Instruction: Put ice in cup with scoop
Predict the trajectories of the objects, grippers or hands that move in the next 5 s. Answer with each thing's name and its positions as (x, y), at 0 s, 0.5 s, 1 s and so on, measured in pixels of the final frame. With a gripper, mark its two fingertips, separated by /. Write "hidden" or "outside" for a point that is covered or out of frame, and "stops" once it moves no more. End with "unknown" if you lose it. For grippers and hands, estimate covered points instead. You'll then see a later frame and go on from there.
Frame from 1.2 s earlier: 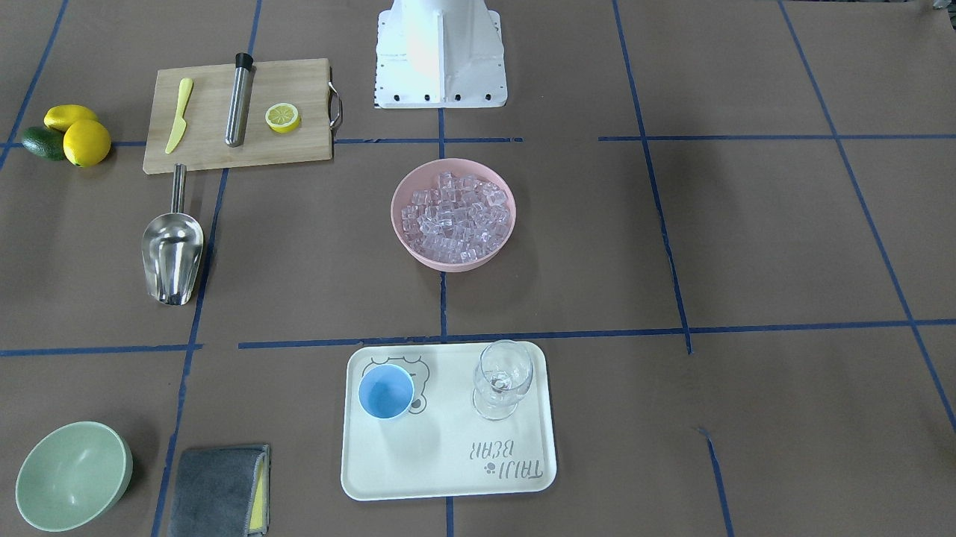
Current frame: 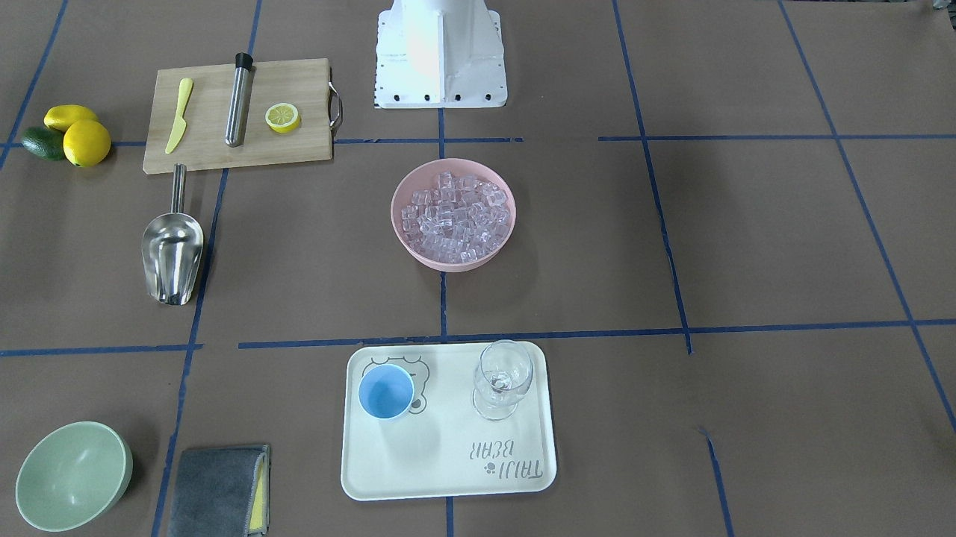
robot's left gripper: outside outside (935, 278)/(869, 242) (690, 261)/(653, 214) (550, 237)/(525, 193) (534, 237)/(523, 196) (527, 246)/(516, 205) (510, 251)/(500, 209) stops
robot's right gripper: outside outside outside outside (40, 235)/outside (50, 230)/outside (71, 223)/(4, 240) (117, 208)/(53, 221) (183, 177)/(125, 182) (204, 184)/(155, 187) (203, 193)/(164, 195)

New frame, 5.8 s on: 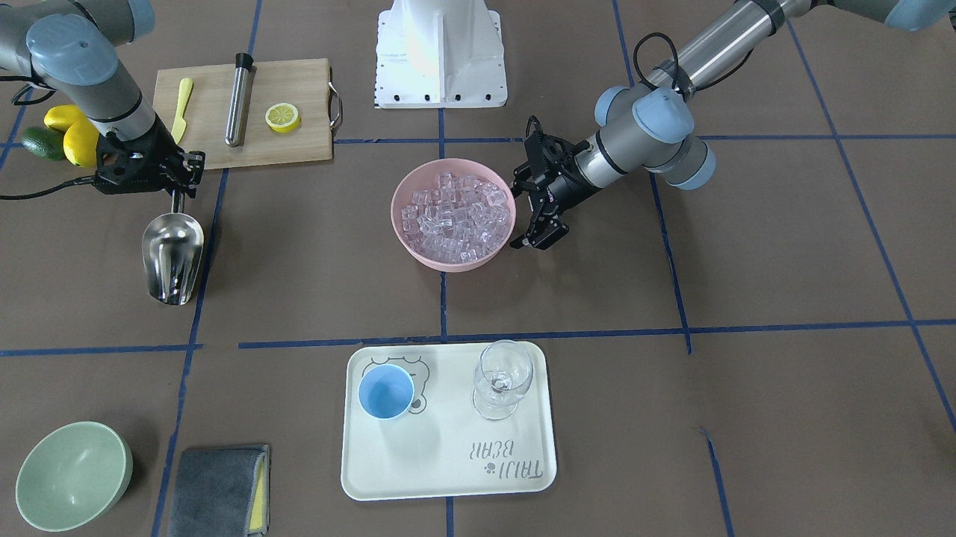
metal scoop: (173, 248) (185, 239) (213, 233) (255, 219) (302, 193) (348, 169) (372, 172) (390, 176) (404, 182) (421, 193) (427, 201)
robot's right gripper: (193, 193)/(181, 194) (195, 183)/(183, 184) (198, 191)/(186, 196) (203, 179)/(193, 187) (237, 134)/(228, 143) (281, 123)/(274, 132) (318, 132)/(312, 140) (333, 130)/(327, 139) (351, 139)/(345, 148) (374, 159)/(369, 167) (380, 173)/(375, 181)

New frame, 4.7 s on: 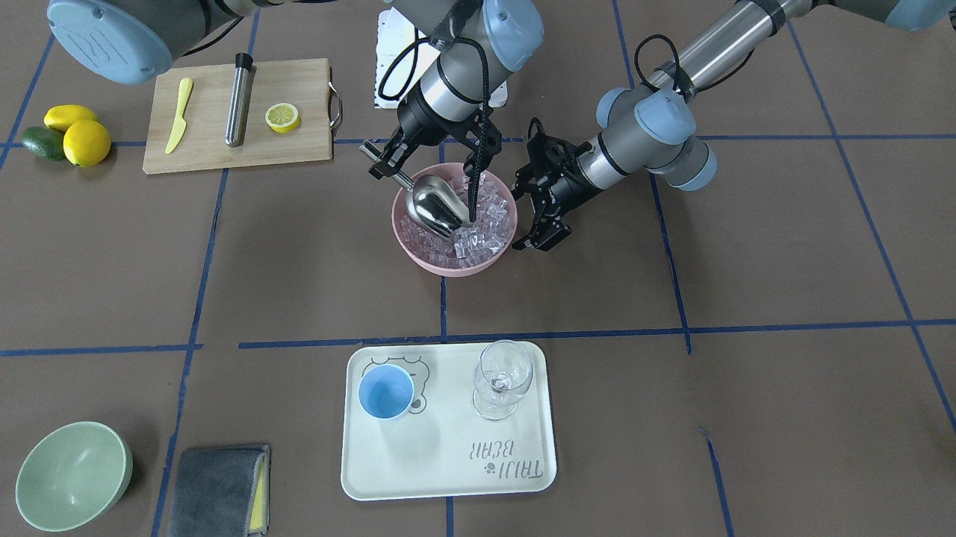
metal scoop: (429, 198) (427, 203) (427, 206) (428, 208) (431, 207) (435, 204) (422, 208) (392, 238) (368, 287) (344, 318) (321, 338)
small batch of clear ice cubes: (463, 228) (464, 228) (464, 227) (463, 225) (462, 220) (461, 215) (438, 219) (405, 250) (380, 301) (357, 333) (335, 355)
robot's right gripper: (379, 166)/(374, 175) (376, 175)/(371, 183) (371, 184)/(366, 192) (373, 193)/(368, 201) (378, 192)/(372, 200) (379, 193)/(373, 201) (372, 186)/(365, 195) (332, 199)/(323, 208) (306, 235)/(295, 244) (292, 283)/(280, 292) (259, 275)/(246, 285)

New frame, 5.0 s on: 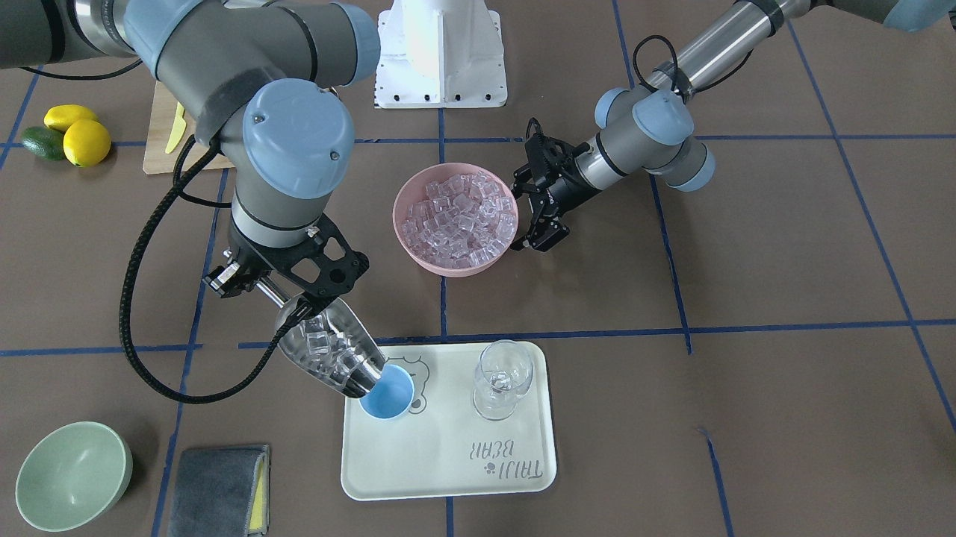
metal scoop: (321, 339) (313, 331) (306, 323) (302, 319) (302, 319) (271, 310) (217, 292) (162, 275) (144, 264) (159, 258) (167, 253)
small batch of clear ice cubes: (335, 355) (356, 372) (378, 390) (388, 398) stops
robot's right gripper: (259, 275)/(247, 285) (236, 263)/(224, 273) (232, 260)/(220, 271) (233, 260)/(221, 271) (233, 260)/(221, 271) (219, 263)/(205, 273) (207, 254)/(190, 261) (177, 203)/(160, 206) (150, 193)/(136, 193) (180, 199)/(167, 198) (201, 191)/(189, 190)

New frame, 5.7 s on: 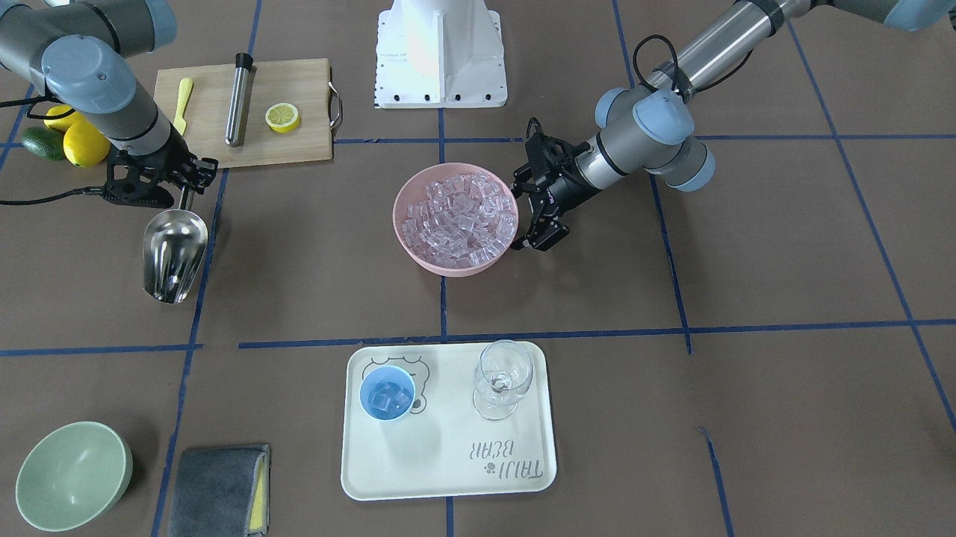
robot's left gripper: (511, 251)/(501, 209) (511, 251)/(500, 209) (511, 251)/(501, 209) (514, 253)/(503, 211) (543, 274)/(528, 231) (626, 315)/(598, 271) (785, 354)/(735, 314) outside/(945, 304) outside outside outside
robot's right gripper: (202, 190)/(190, 189) (208, 194)/(196, 193) (215, 194)/(193, 193) (205, 207)/(151, 205) (116, 226)/(49, 236) outside outside outside outside outside outside

